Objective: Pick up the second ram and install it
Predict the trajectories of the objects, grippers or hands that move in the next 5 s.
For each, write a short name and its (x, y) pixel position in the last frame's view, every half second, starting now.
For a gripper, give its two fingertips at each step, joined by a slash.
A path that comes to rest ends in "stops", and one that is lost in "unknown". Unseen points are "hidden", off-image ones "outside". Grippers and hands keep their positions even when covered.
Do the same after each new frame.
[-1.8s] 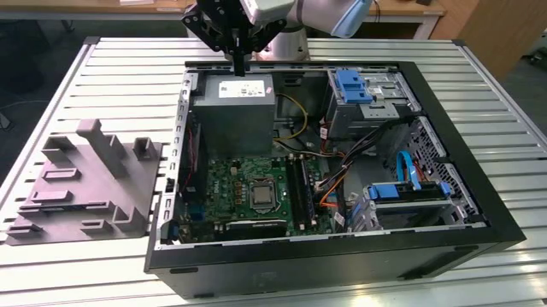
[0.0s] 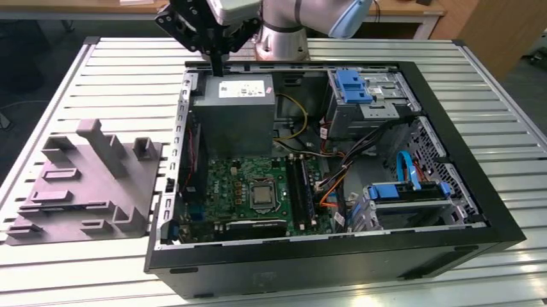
gripper: (221, 80)/(221, 80) (210, 81)/(210, 81) (200, 81)/(200, 81) (189, 82)/(189, 82) (177, 82)/(177, 82) (165, 82)/(165, 82) (152, 83)/(152, 83) (138, 84)/(138, 84) (124, 84)/(124, 84) (108, 85)/(108, 85) (93, 86)/(93, 86)

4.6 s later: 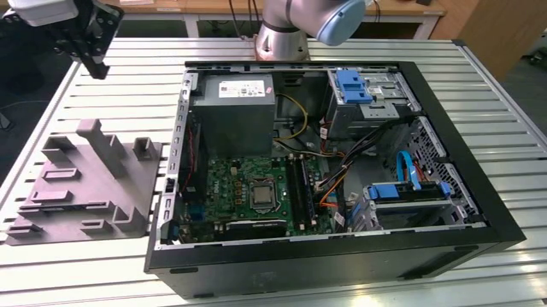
gripper: (105, 85)/(105, 85) (91, 86)/(91, 86) (78, 87)/(78, 87) (66, 88)/(65, 88) (53, 89)/(53, 89) (50, 90)/(50, 90) (49, 92)/(49, 92) (49, 97)/(48, 97) (48, 103)/(48, 103) (48, 108)/(47, 108) (46, 115)/(46, 115)

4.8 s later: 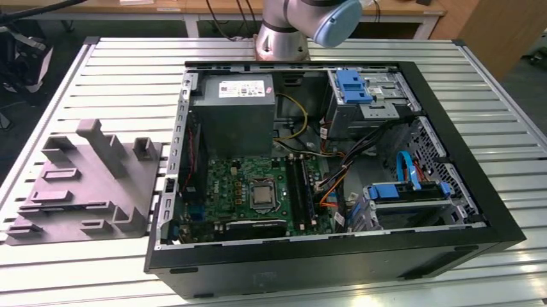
gripper: (47, 112)/(47, 112) (46, 119)/(45, 119) (44, 126)/(43, 126) (43, 131)/(43, 131) (41, 135)/(41, 135) (40, 139)/(39, 139) (37, 145)/(37, 145) (35, 152)/(35, 152) (33, 159)/(33, 159) stops

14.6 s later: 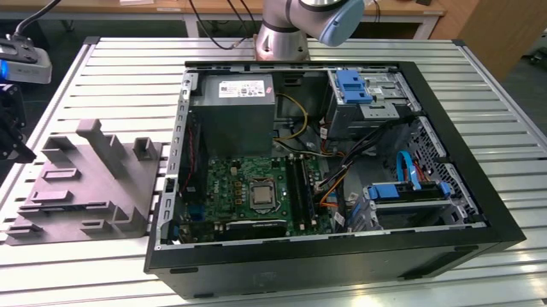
gripper: (35, 169)/(34, 169) (34, 170)/(34, 170) (34, 170)/(34, 170) (33, 173)/(33, 173) (34, 176)/(34, 177) (36, 179)/(36, 179) (39, 182)/(39, 182) (41, 184)/(41, 184) (43, 186)/(43, 186) (45, 188)/(45, 189) (46, 191)/(46, 191)

